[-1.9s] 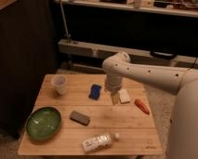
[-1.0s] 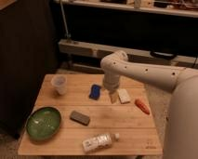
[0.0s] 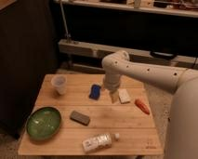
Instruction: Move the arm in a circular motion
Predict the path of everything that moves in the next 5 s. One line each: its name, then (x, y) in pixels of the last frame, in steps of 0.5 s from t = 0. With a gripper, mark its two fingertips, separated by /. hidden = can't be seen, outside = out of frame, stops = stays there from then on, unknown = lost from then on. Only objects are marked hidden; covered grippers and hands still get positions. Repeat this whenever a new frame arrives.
robot's right gripper: (112, 102)/(100, 90) (114, 103)/(102, 91) (113, 102)/(101, 91) (115, 104)/(102, 93) (111, 104)/(98, 93) (113, 104)/(100, 94) (111, 103)/(97, 94) (110, 102)/(96, 92) (110, 102)/(96, 92) (109, 99)/(94, 90) (114, 99)/(99, 90)

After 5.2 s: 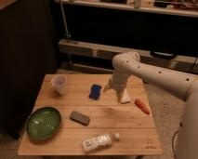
robot's right gripper: (117, 101)/(102, 92) (121, 106)/(106, 97) (111, 109)/(94, 102) (104, 106)/(86, 100) (107, 98)/(90, 94) (107, 96)/(91, 93) (116, 96)/(100, 92) (120, 102)/(103, 98) (113, 103)/(95, 101) (106, 101)/(88, 102) (108, 96)/(91, 98)

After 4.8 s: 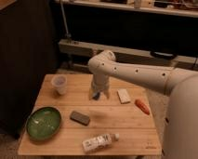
robot's right gripper: (106, 98)/(88, 99) (111, 95)/(94, 97) (114, 93)/(98, 95) (118, 93)/(102, 96) (123, 100)/(107, 102) (113, 101)/(97, 106) (108, 99)/(92, 106) (109, 95)/(94, 103) (109, 92)/(96, 101) (110, 90)/(97, 99) (112, 90)/(99, 99)

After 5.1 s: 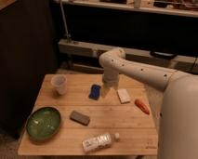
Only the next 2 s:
robot's right gripper: (113, 89)/(101, 98) (114, 89)/(102, 98) (123, 93)/(112, 103) (118, 95)/(108, 106) (114, 97)/(104, 110)

